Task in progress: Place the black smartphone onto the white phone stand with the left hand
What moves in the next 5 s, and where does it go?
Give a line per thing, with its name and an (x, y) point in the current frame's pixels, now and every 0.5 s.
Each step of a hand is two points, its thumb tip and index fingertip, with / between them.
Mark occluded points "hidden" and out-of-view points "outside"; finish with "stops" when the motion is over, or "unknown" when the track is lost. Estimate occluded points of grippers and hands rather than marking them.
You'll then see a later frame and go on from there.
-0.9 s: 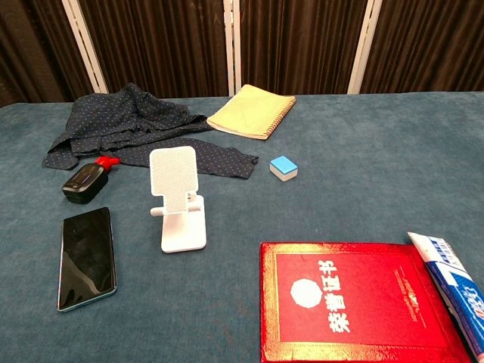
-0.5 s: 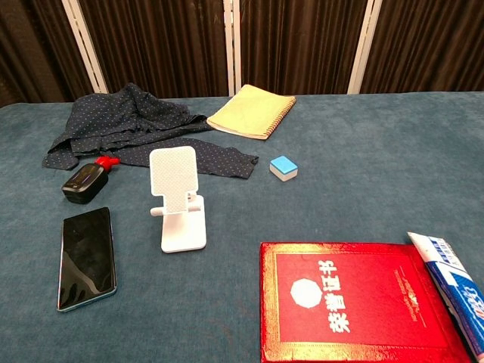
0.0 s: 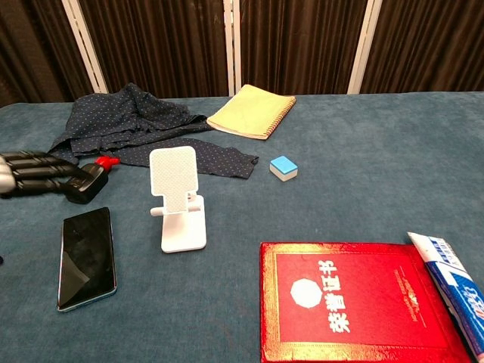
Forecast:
black smartphone: (87, 258) (87, 258) (87, 258) (86, 259) (71, 227) (85, 160) (146, 126) (175, 147) (171, 142) (167, 147) (169, 153)
left robot hand: (2, 261)/(79, 191) (44, 285)/(126, 253) (48, 286)/(128, 259) (54, 287)/(123, 264) (46, 257)/(104, 234) (60, 191)/(115, 178) (123, 154)/(182, 149) (150, 163)/(213, 174) (145, 160)/(209, 169) (141, 164)/(206, 173) (144, 170)/(209, 179)

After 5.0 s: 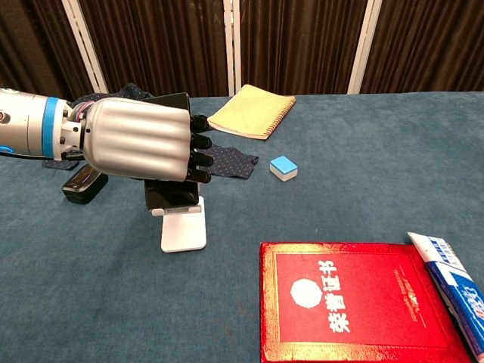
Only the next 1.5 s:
left robot hand: (144, 170)/(209, 179) (141, 169)/(206, 178) (132, 166)/(206, 174) (125, 140)/(215, 142)

